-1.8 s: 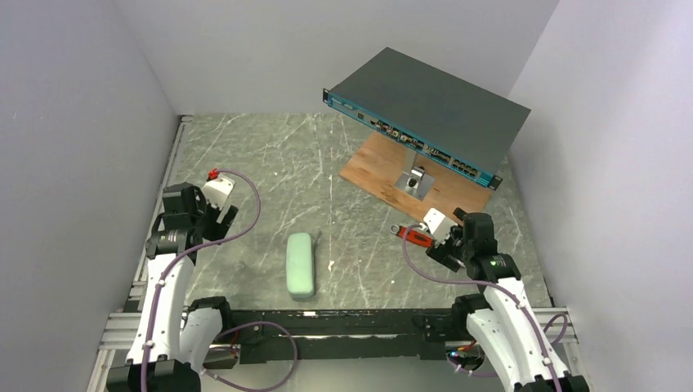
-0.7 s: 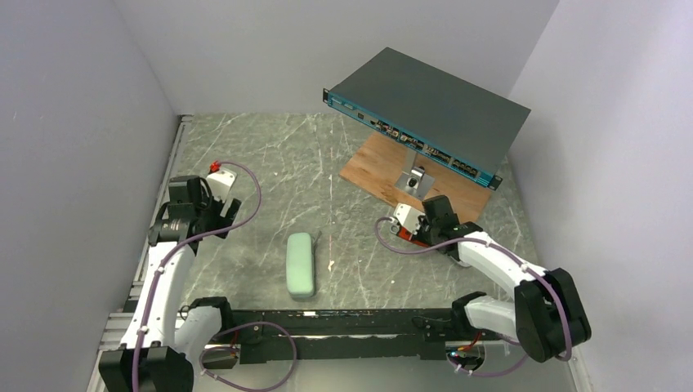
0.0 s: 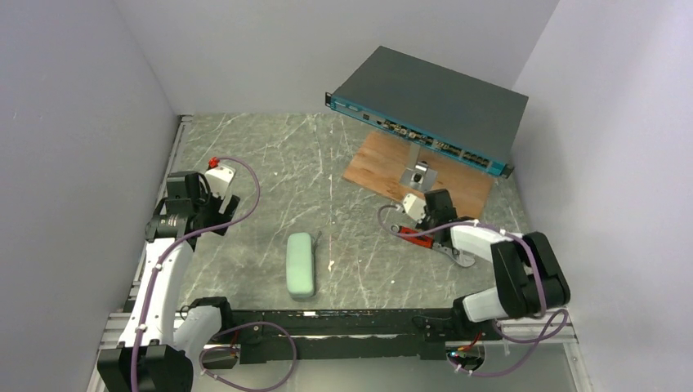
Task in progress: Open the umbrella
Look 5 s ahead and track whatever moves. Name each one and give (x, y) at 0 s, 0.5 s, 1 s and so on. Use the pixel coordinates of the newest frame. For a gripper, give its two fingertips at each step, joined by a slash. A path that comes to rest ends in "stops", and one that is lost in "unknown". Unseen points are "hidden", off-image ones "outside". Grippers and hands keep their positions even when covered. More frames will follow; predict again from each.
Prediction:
network switch on wooden stand: (426, 127) (436, 118) (440, 118) stops
robot's left gripper: (191, 205)/(222, 219) (193, 204)/(224, 218) (240, 196)/(259, 222) (345, 191)/(340, 216) (366, 201)/(363, 206) (376, 194)/(376, 194) (384, 194)/(384, 194) (389, 194)/(389, 194) (370, 189)/(367, 194) (282, 225)/(275, 258) (281, 260)/(273, 289)
robot's right gripper: (445, 225)/(445, 224) (476, 211)/(476, 211) (479, 207)/(479, 207) (473, 206)/(473, 206) (473, 206)/(473, 206) (474, 206)/(474, 206) (481, 202)/(481, 202) (483, 198)/(483, 198) (443, 193)/(444, 193) (407, 219)/(425, 194) (405, 206)/(432, 190)

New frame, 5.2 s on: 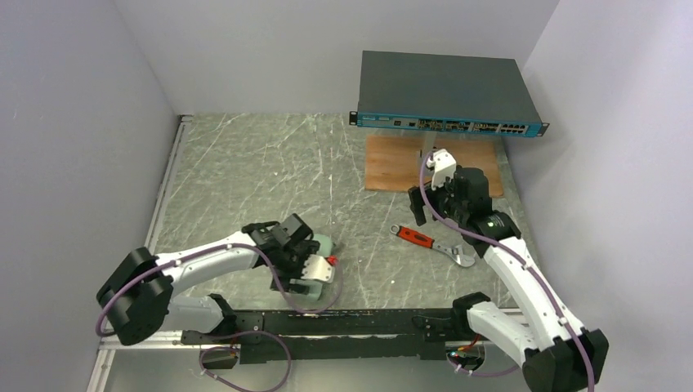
mint green umbrella case: (315, 267) (339, 263) (320, 264) (326, 265) (329, 263) (327, 262) (325, 261) (324, 262) (322, 262) stops
robot's left gripper: (299, 258)/(291, 287) (304, 229)/(316, 257) (261, 207)/(287, 219) (228, 219)/(256, 215) (229, 225)/(254, 216) (236, 220)/(258, 211) (236, 224)/(256, 211) (233, 225)/(249, 210) (238, 227)/(253, 210) stops
robot's right gripper: (411, 206)/(440, 191) (410, 228)/(435, 211) (382, 246)/(402, 228) (336, 249)/(351, 231) (300, 248)/(309, 227) (326, 249)/(337, 225) (326, 268)/(338, 252) (295, 262)/(299, 241) (335, 264)/(337, 234) (327, 276)/(330, 244) (347, 272)/(351, 241)

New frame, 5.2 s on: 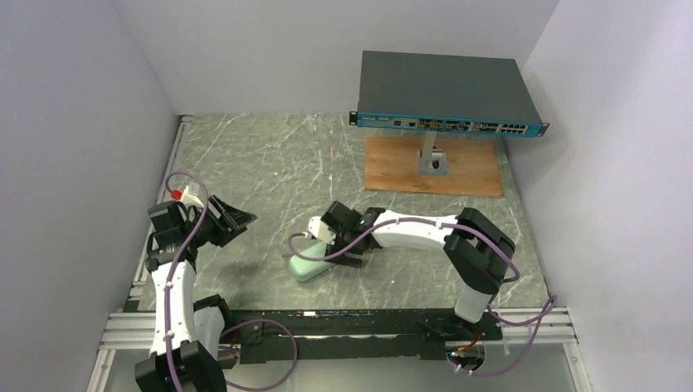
mint green umbrella case: (318, 258) (318, 258) (322, 255) (337, 248) (361, 243) (364, 244) (367, 246) (368, 246) (367, 244) (359, 236) (354, 233)
robot's left gripper: (245, 226)/(254, 216) (238, 202)/(248, 205) (247, 229)/(253, 245) (281, 250)/(280, 262) (323, 262)/(320, 270) (333, 258)/(330, 266) (337, 255)/(335, 263) (340, 253)/(339, 260) (336, 254)/(336, 254) (329, 253)/(329, 253) (320, 242)/(320, 242)
robot's right gripper: (352, 258)/(357, 229) (344, 257)/(338, 225) (333, 266)/(319, 242) (359, 244)/(351, 227) (372, 246)/(363, 230) (376, 250)/(367, 234) (376, 251)/(368, 235) (376, 251)/(368, 235) (373, 251)/(366, 234) (361, 243)/(360, 225) (361, 254)/(365, 226)

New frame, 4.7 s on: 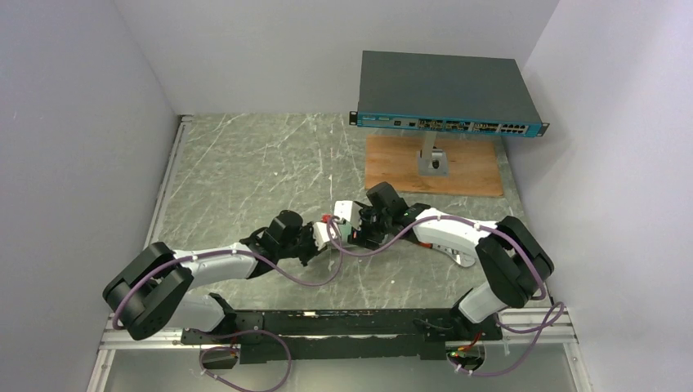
mint green umbrella case: (355, 232) (353, 234) (354, 237) (354, 239) (345, 235) (334, 230) (336, 229) (337, 228) (340, 227) (339, 225) (332, 218)
robot's left gripper: (327, 248)/(327, 248) (321, 242)/(321, 242) (320, 236)/(320, 236) (338, 249)/(338, 249) (318, 221)/(318, 221) (322, 216)/(322, 216) (320, 222)/(320, 222) (321, 239)/(321, 239) (335, 258)/(335, 258) (328, 252)/(328, 252) (317, 237)/(317, 237)
robot's right gripper: (358, 244)/(360, 224) (360, 242)/(365, 217) (346, 234)/(352, 223) (344, 230)/(349, 224) (350, 240)/(363, 226) (345, 225)/(355, 212) (338, 216)/(344, 211) (338, 213)/(340, 212) (341, 212)/(342, 212) (352, 222)/(355, 220) (361, 241)/(369, 215)

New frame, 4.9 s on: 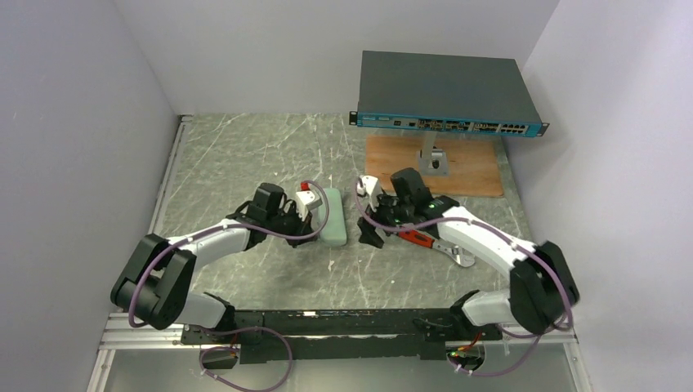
mint green umbrella case: (332, 218) (332, 218) (332, 218) (332, 218) (332, 218) (334, 217) (342, 219) (355, 224) stops
robot's left gripper: (317, 238)/(317, 238) (324, 214)/(324, 214) (300, 208)/(310, 235) (291, 213)/(305, 238) (303, 216)/(319, 239) (311, 206)/(332, 211) (341, 211)/(347, 214) (328, 216)/(339, 232) (321, 229)/(328, 250) (327, 237)/(330, 251) (335, 239)/(336, 244)
robot's right gripper: (359, 240)/(369, 216) (358, 233)/(349, 205) (353, 223)/(335, 201) (350, 227)/(329, 206) (361, 230)/(339, 209) (387, 232)/(377, 202) (394, 237)/(389, 205) (392, 242)/(383, 211) (379, 224)/(360, 200) (374, 225)/(353, 206) (372, 223)/(356, 210)

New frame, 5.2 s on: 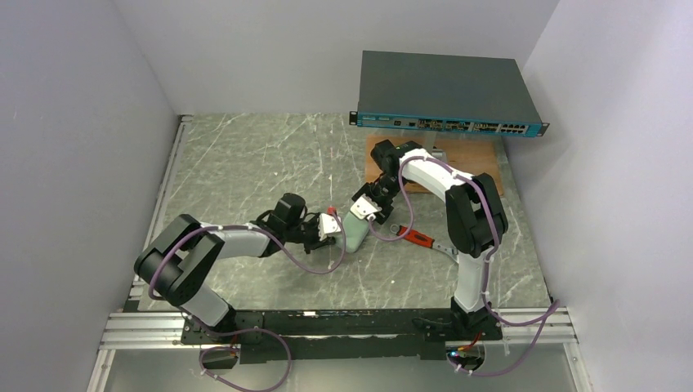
robot's left gripper: (335, 241)/(335, 242) (335, 245)/(335, 245) (325, 235)/(329, 249) (334, 240)/(336, 246) (336, 245)/(336, 245) (338, 254)/(338, 254) (337, 252)/(337, 252) (327, 242)/(331, 245) (309, 216)/(321, 228) (316, 229)/(327, 255) (330, 238)/(331, 248)
robot's right gripper: (371, 222)/(357, 210) (370, 223)/(361, 213) (371, 225)/(364, 217) (370, 224)/(365, 219) (369, 223)/(368, 221) (369, 225)/(369, 224) (374, 234)/(374, 234) (379, 243)/(376, 233) (375, 226)/(359, 203) (371, 225)/(358, 213) (370, 223)/(364, 218)

